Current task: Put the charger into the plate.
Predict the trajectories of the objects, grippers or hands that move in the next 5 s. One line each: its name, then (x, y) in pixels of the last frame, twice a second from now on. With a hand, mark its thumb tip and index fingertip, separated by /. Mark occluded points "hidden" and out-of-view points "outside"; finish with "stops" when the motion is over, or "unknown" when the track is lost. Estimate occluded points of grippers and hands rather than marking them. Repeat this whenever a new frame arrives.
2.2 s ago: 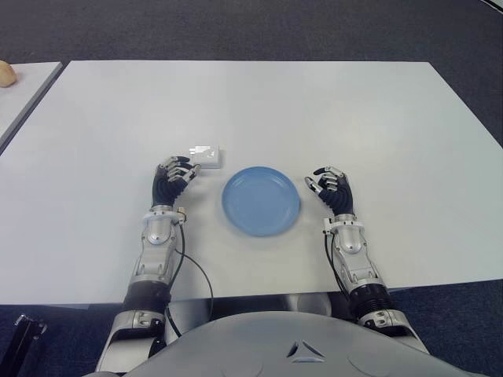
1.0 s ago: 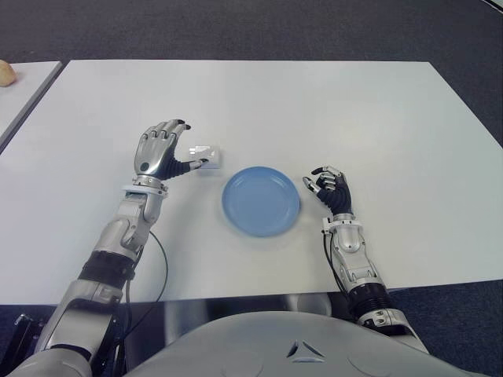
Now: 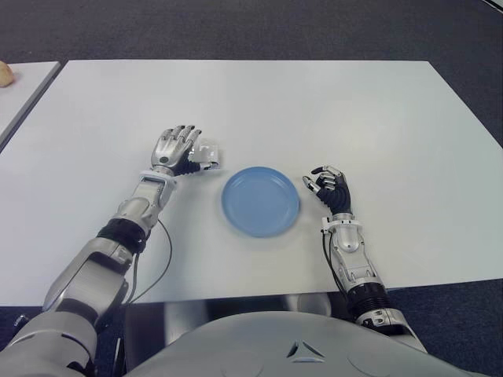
white charger: (206, 156) (206, 156) (206, 156) (207, 156) (207, 157) (204, 154) (203, 153) (207, 152) (212, 149) (226, 145) (247, 162)
left robot hand: (218, 164)/(200, 131) (218, 167)/(202, 135) (219, 169)/(204, 139) (220, 171)/(206, 143) (218, 170)/(202, 145) (215, 167)/(198, 142) (214, 166)/(199, 141) (218, 165)/(202, 141) (225, 162)/(209, 137) (243, 161)/(225, 131) (261, 179)/(248, 145)

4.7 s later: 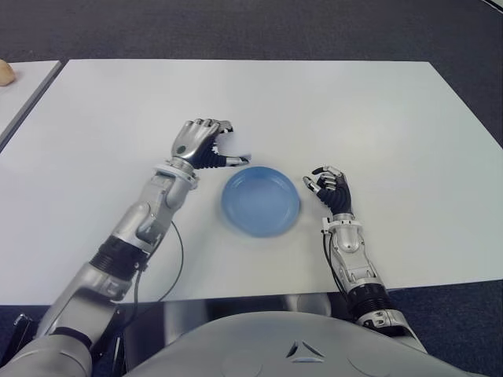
white charger: (233, 145) (256, 173) (260, 191) (261, 195) (264, 194) (264, 191) stops
left robot hand: (249, 162)/(232, 130) (270, 191)/(259, 156) (271, 209)/(264, 175) (267, 213)/(267, 178) (260, 212)/(276, 171) (262, 209)/(278, 166) (266, 206)/(279, 161) (267, 196)/(267, 149) (248, 178)/(232, 139) (228, 163)/(209, 141) (217, 160)/(206, 153)

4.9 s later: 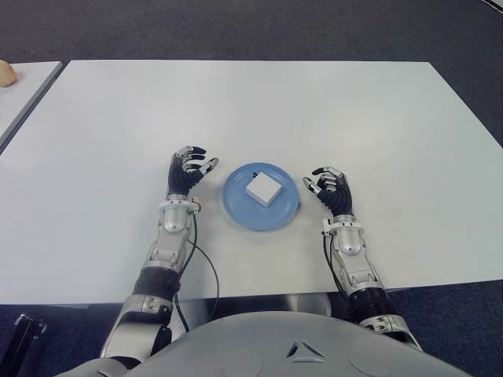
left robot hand: (217, 159)/(206, 152) (216, 164)/(205, 157) (216, 167)/(205, 161) (217, 168)/(206, 162) stops

